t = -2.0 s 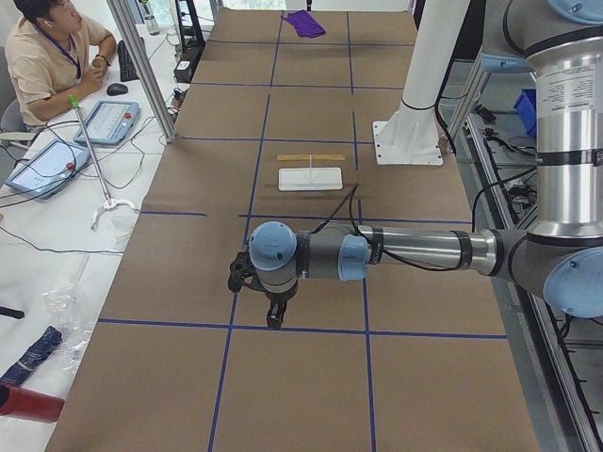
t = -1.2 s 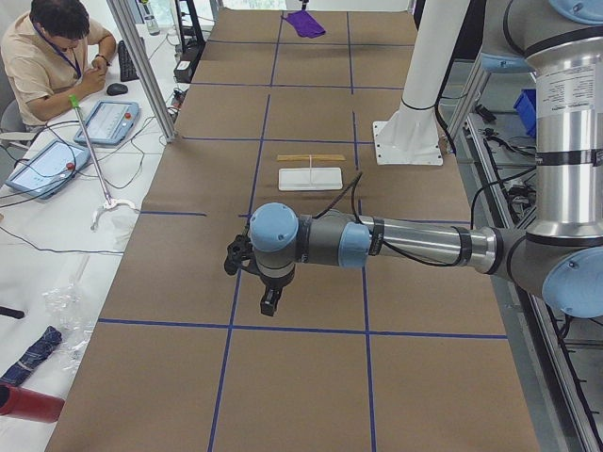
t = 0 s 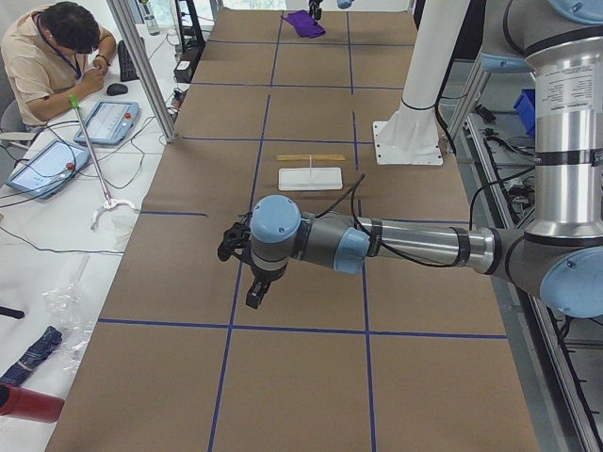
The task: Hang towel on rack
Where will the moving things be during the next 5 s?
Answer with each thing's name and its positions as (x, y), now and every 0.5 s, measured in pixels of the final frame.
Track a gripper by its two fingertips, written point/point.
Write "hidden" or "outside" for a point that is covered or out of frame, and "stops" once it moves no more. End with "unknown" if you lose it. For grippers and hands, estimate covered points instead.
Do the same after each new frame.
purple towel: (305, 24) (305, 24) (305, 24) (305, 25) (304, 25) (304, 25) (303, 31) (293, 44) (286, 60) (288, 83) (293, 97)
robot's left gripper: (257, 302)/(274, 271) (257, 302)/(274, 271) (257, 301)/(274, 271) (257, 301)/(274, 271) (257, 302)/(274, 272) (249, 292)/(268, 263) (231, 278)/(252, 251) (210, 237)/(236, 217) (229, 190)/(250, 169) (255, 145)/(268, 121) (265, 122)/(267, 100)
robot's right gripper: (314, 26)/(310, 17) (320, 34)/(315, 25) (324, 35)/(319, 28) (326, 35)/(322, 29) (323, 33)/(323, 32) (316, 30)/(316, 30) (299, 22)/(298, 22) (290, 24)/(290, 24) (283, 41)/(283, 41) (285, 61)/(285, 61) (298, 73)/(297, 73)

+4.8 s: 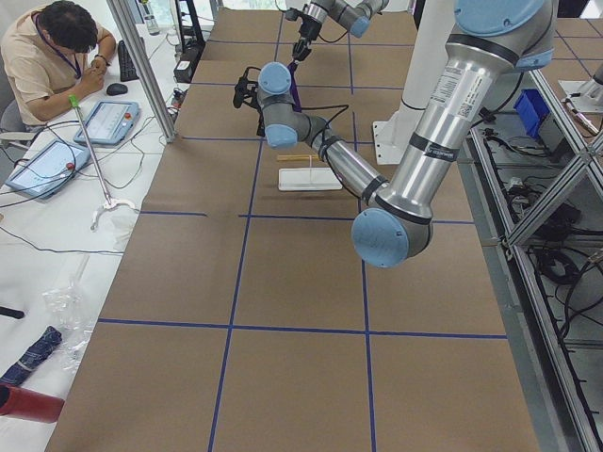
purple towel: (289, 94) (296, 99) (303, 105) (306, 105) (308, 104) (310, 103) (311, 103) (309, 104) (305, 105) (305, 103) (301, 102)
robot's left gripper: (262, 132)/(269, 108) (268, 117)/(267, 98) (283, 110)/(280, 92) (296, 105)/(292, 87) (306, 104)/(302, 87) (304, 96)/(304, 93) (305, 94)/(304, 94) (301, 97)/(301, 97) (299, 101)/(299, 90) (302, 103)/(295, 83) (302, 96)/(291, 81)
robot's right gripper: (291, 70)/(291, 70) (303, 73)/(303, 73) (307, 70)/(306, 70) (307, 69)/(306, 69) (305, 66)/(305, 66) (305, 67)/(304, 67) (305, 67)/(304, 67) (305, 68)/(304, 68) (304, 70)/(304, 70) (301, 67)/(301, 67) (297, 63)/(297, 63)

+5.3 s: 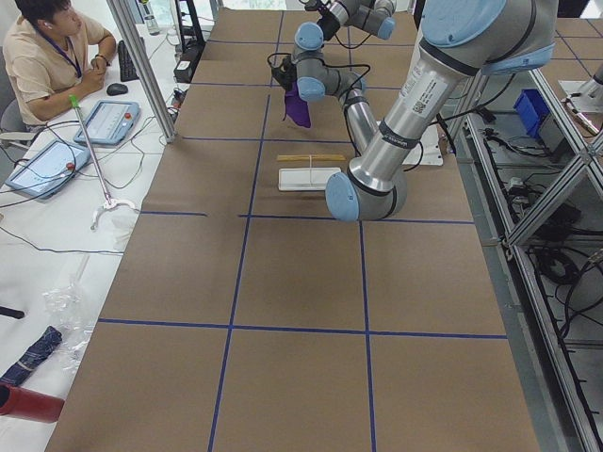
purple towel: (298, 102) (293, 108) (288, 113) (288, 124) (295, 141) (303, 158) (305, 165) stops
robot's left gripper: (297, 89)/(291, 82) (293, 85)/(293, 85) (285, 84)/(284, 84) (288, 93)/(288, 92) (302, 127)/(302, 127) (307, 159)/(307, 159) (301, 175)/(301, 175) (284, 193)/(291, 184) (275, 225)/(287, 202) (270, 279)/(283, 254) (276, 322)/(290, 292)
robot's right gripper: (297, 63)/(297, 62) (297, 63)/(297, 62) (301, 70)/(298, 68) (297, 72)/(292, 65) (286, 67)/(281, 57) (283, 53)/(277, 44) (281, 47)/(275, 38) (283, 41)/(278, 31) (295, 26)/(295, 16) (301, 13)/(303, 6) (301, 10)/(304, 1)

